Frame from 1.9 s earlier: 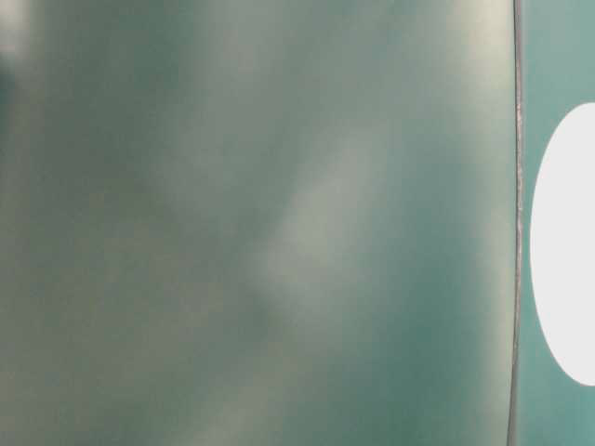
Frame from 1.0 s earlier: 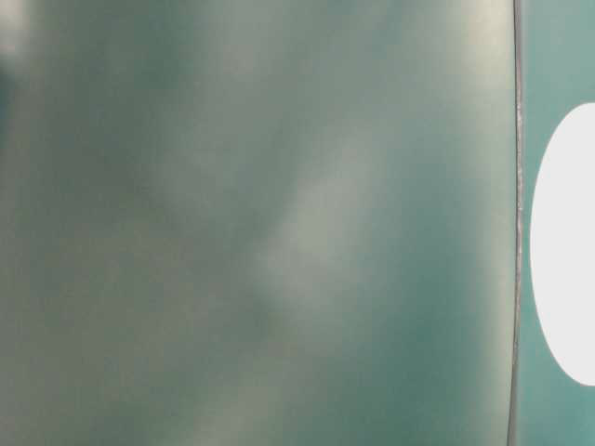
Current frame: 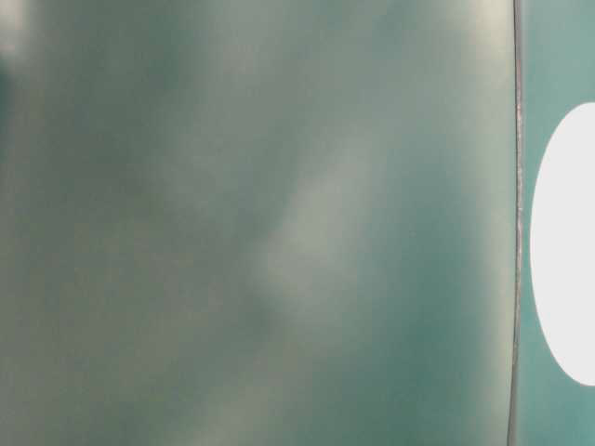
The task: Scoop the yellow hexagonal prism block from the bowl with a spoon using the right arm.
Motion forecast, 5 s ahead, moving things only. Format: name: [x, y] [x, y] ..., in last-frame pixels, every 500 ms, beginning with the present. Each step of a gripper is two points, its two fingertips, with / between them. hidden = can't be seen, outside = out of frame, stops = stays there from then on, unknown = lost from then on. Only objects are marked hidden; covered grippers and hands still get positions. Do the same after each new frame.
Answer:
red plastic spoon: hidden hidden hidden hidden hidden hidden hidden [525, 40] [435, 114] [435, 139] [501, 136]
robot's right gripper: outside outside outside outside outside outside outside outside [392, 44]/[394, 70] [386, 106]/[402, 109] [468, 119]/[477, 113]

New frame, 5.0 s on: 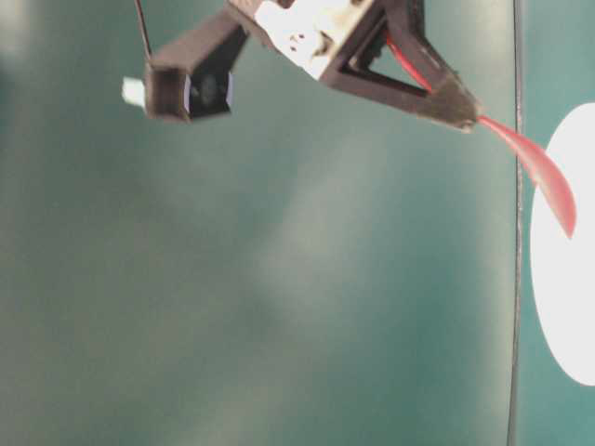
red plastic spoon: [500, 136] [524, 130] [538, 127] [557, 129] [571, 153] [570, 188] [555, 218] [529, 212] [489, 162] [491, 113] [537, 132]
robot's right gripper: [466, 118]/[475, 112] [509, 130]/[508, 125] [528, 104]/[519, 101] [554, 123]/[542, 117] [586, 134]/[569, 129] [563, 195]/[549, 184] [542, 226]/[531, 211] [512, 256]/[502, 239] [398, 188]/[401, 181] [456, 105]/[450, 108] [516, 135]/[503, 133]

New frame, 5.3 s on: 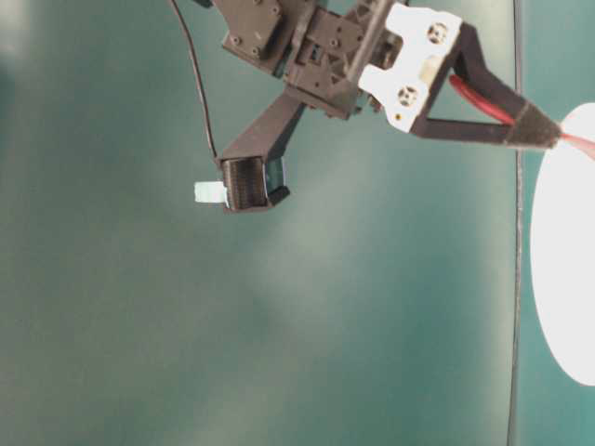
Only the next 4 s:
red plastic spoon: [563, 142] [556, 193] [545, 234] [536, 246] [526, 245] [472, 240] [369, 214] [288, 166] [267, 154]
yellow hexagonal prism block: hidden hidden hidden hidden hidden [522, 323] [386, 293] [296, 239] [275, 227]
robot's right gripper: [550, 146]/[533, 142] [562, 193]/[544, 183] [522, 251]/[509, 235] [519, 255]/[506, 238] [502, 255]/[491, 239] [460, 238]/[455, 224] [330, 191]/[342, 183] [232, 118]/[257, 121] [228, 117]/[253, 120]

